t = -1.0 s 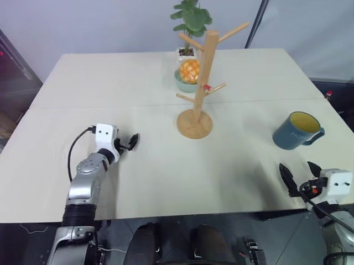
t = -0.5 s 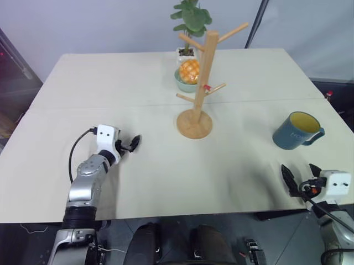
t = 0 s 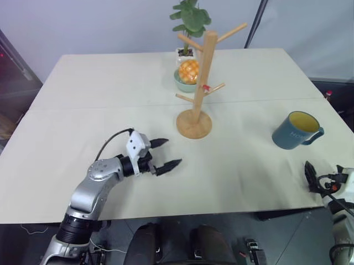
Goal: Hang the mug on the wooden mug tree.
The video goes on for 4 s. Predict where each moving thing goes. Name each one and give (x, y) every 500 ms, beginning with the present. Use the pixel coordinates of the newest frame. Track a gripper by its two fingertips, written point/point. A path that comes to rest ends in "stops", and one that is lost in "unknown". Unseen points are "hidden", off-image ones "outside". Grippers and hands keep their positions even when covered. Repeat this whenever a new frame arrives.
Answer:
blue mug with yellow interior: (297, 130) (297, 130) (297, 130) (294, 129) (289, 135) (225, 123) (209, 114) (197, 105) (198, 106)
left gripper: (169, 140)/(182, 160) (180, 147)/(190, 172) (180, 147)/(191, 172) (180, 145)/(191, 170) (178, 145)/(189, 170) (161, 130)/(174, 152) (151, 121)/(164, 142) (147, 116)/(162, 136) (147, 114)/(163, 134)
right gripper: (307, 161)/(337, 165) (314, 145)/(341, 150) (304, 141)/(327, 144) (301, 138)/(313, 136) (301, 139)/(306, 135) (238, 109)/(241, 104) (221, 100)/(224, 95) (207, 92)/(210, 86) (205, 93)/(209, 87)

